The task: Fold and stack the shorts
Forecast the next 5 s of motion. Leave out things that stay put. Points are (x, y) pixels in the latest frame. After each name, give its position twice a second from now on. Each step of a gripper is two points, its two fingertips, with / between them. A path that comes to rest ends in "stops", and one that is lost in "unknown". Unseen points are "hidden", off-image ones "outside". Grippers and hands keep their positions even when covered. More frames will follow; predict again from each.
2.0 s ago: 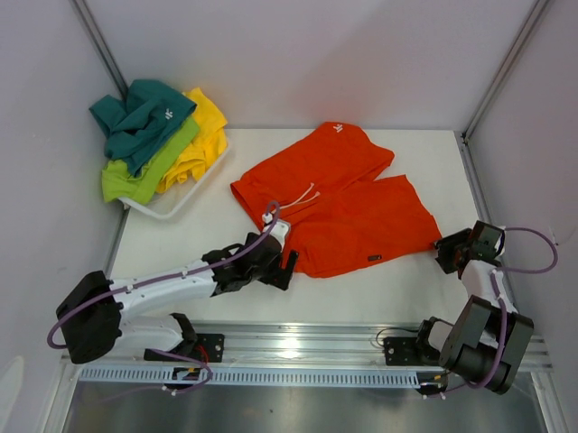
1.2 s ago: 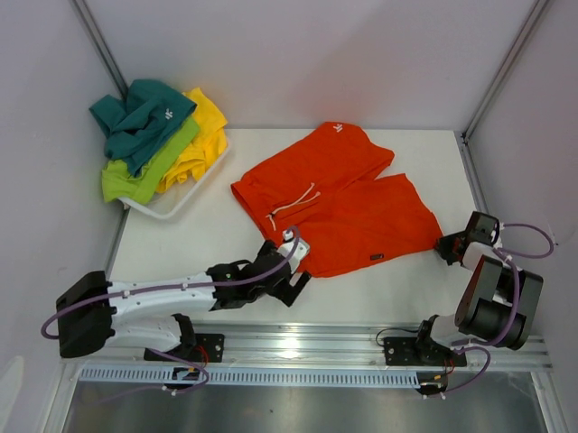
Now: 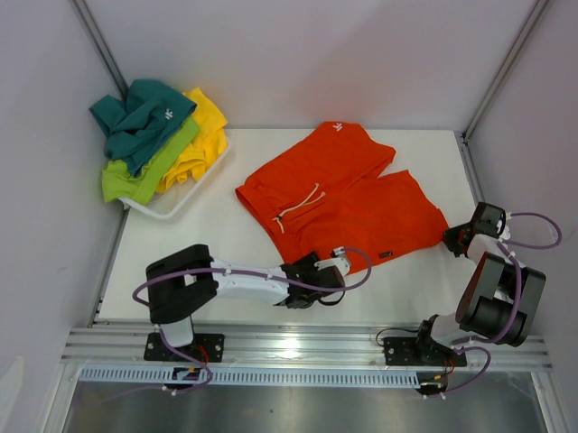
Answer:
orange shorts: (340, 202) (340, 202) (357, 225) (367, 241) (364, 243) (360, 237) (349, 230) (344, 228) (342, 227) (343, 225) (346, 224)
robot's left gripper: (294, 266)/(304, 280) (297, 275)/(297, 275) (332, 309)/(332, 309) (356, 340)/(356, 340) (341, 316)/(341, 316) (322, 301)/(322, 301) (295, 285)/(295, 285) (284, 279)/(284, 279) (273, 272)/(273, 272) (275, 277)/(279, 276) (267, 280)/(287, 274)
robot's right gripper: (445, 239)/(445, 239) (447, 241)/(447, 241) (472, 243)/(472, 243) (497, 216)/(497, 216) (470, 171)/(470, 171) (435, 148)/(435, 148) (403, 137)/(403, 137) (380, 141)/(380, 141) (362, 142)/(362, 142) (358, 145)/(358, 145) (347, 127)/(361, 143)

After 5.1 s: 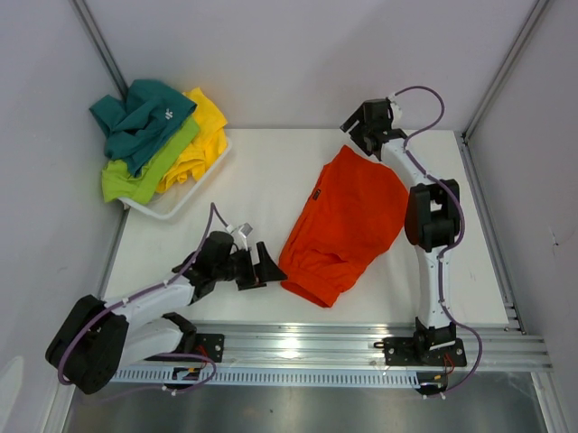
orange shorts: (347, 224) (347, 224) (347, 224) (347, 224) (343, 224) (340, 225) (345, 236) (356, 253) (342, 247) (328, 242) (311, 243)
robot's left gripper: (267, 283)/(286, 277) (275, 302)/(293, 295) (285, 297)/(302, 288) (290, 291)/(307, 282) (292, 290)/(309, 281) (281, 287)/(298, 278) (276, 279)/(291, 269) (279, 275)/(283, 273) (277, 246)/(279, 245) (268, 238)/(270, 238) (255, 218)/(257, 218)
robot's right gripper: (344, 129)/(359, 144) (346, 165)/(365, 173) (332, 236)/(337, 236) (319, 267)/(320, 267) (311, 280)/(311, 280) (294, 275)/(294, 275) (292, 282)/(292, 282) (286, 284)/(286, 284) (311, 264)/(311, 264) (334, 267)/(334, 267) (285, 268)/(285, 268)

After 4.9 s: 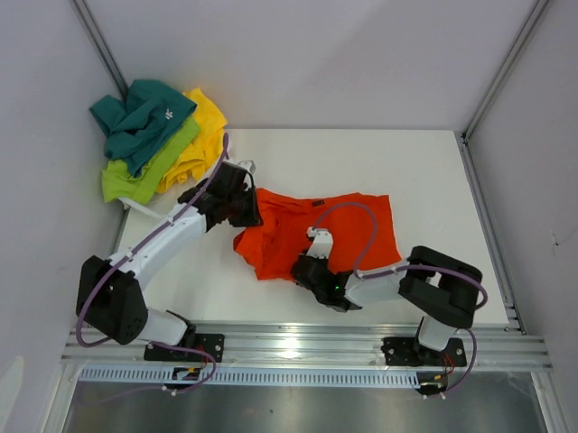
orange shorts: (318, 237) (300, 251) (299, 249) (296, 249) (292, 252) (288, 255) (288, 255) (289, 256) (293, 258) (298, 261) (303, 265)
robot's left gripper: (259, 223)/(261, 223) (247, 211)/(249, 210) (249, 212)/(251, 211) (250, 209)/(252, 209) (250, 206)/(252, 205) (249, 208)/(251, 207) (247, 210)/(249, 209) (251, 212)/(253, 212) (257, 216)/(259, 216) (279, 221)/(281, 221) (304, 235)/(306, 235)
robot's right gripper: (299, 266)/(299, 266) (269, 271)/(269, 271) (269, 254)/(269, 254) (286, 253)/(286, 253) (264, 253)/(264, 253) (264, 244)/(264, 244) (315, 235)/(317, 235) (347, 260)/(357, 263) (346, 271)/(353, 273) (343, 270)/(346, 271) (346, 273)/(347, 273)

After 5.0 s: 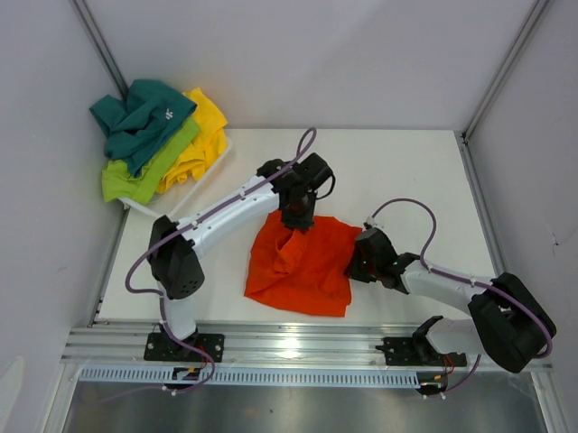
orange shorts: (303, 264) (307, 271) (321, 279) (328, 282) (330, 282) (330, 282) (327, 280) (308, 261) (293, 244) (298, 244) (300, 244)
robot's left gripper: (301, 232)/(303, 232) (316, 247)/(319, 247) (328, 261)/(330, 261) (333, 267)/(356, 270) (339, 259)/(361, 259) (310, 267)/(331, 268) (313, 271)/(334, 277) (284, 248)/(306, 249) (269, 231)/(292, 231) (293, 231)/(314, 233) (305, 231)/(326, 234)
robot's right gripper: (345, 272)/(347, 273) (346, 272)/(347, 272) (361, 277)/(362, 277) (369, 277)/(377, 279) (376, 270)/(390, 275) (355, 270)/(375, 280) (346, 283)/(359, 290) (334, 270)/(334, 270) (320, 243)/(320, 243) (324, 249)/(328, 251) (333, 244)/(346, 246)

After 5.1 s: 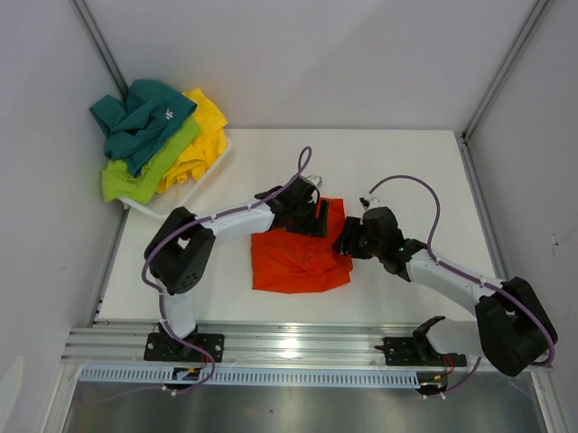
orange shorts: (300, 244) (300, 244) (299, 243) (301, 241) (307, 244) (307, 244) (306, 243) (309, 236) (344, 220) (413, 203) (430, 181)
robot's left gripper: (306, 232)/(327, 236) (313, 229)/(334, 232) (314, 231)/(334, 233) (315, 219)/(336, 221) (312, 204)/(335, 206) (289, 243)/(311, 246) (291, 259)/(312, 263) (295, 265)/(315, 269) (291, 247)/(311, 252) (286, 249)/(305, 254) (282, 252)/(301, 257)
robot's right gripper: (333, 246)/(345, 247) (325, 250)/(327, 250) (328, 259)/(328, 259) (322, 254)/(326, 256) (335, 254)/(355, 260) (343, 249)/(363, 256) (333, 244)/(350, 250) (334, 244)/(335, 244) (373, 228)/(373, 228) (427, 229)/(427, 229) (443, 203)/(443, 203)

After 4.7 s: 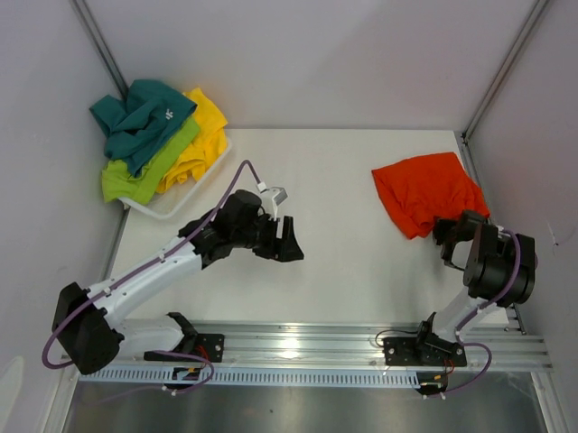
orange shorts: (428, 194) (432, 168) (434, 150) stops
teal shorts: (142, 123) (142, 123) (142, 123) (142, 123) (142, 123) (142, 123) (142, 123) (142, 123) (142, 122) (142, 116) (143, 99)
robot's left gripper: (283, 251)/(303, 256) (281, 250)/(300, 255) (278, 247)/(298, 251) (270, 246)/(290, 250) (235, 217)/(262, 214) (190, 199)/(210, 180) (149, 141)/(162, 113) (138, 146)/(148, 119) (145, 148)/(152, 126) (142, 121)/(142, 121) (127, 28)/(127, 28)
robot's right gripper: (437, 219)/(437, 219) (444, 188)/(444, 188) (438, 159)/(435, 171) (454, 170)/(452, 192) (422, 189)/(426, 213) (370, 192)/(387, 206) (349, 213)/(369, 221) (350, 212)/(370, 220) (356, 211)/(376, 220) (355, 212)/(374, 221) (353, 213)/(371, 221)

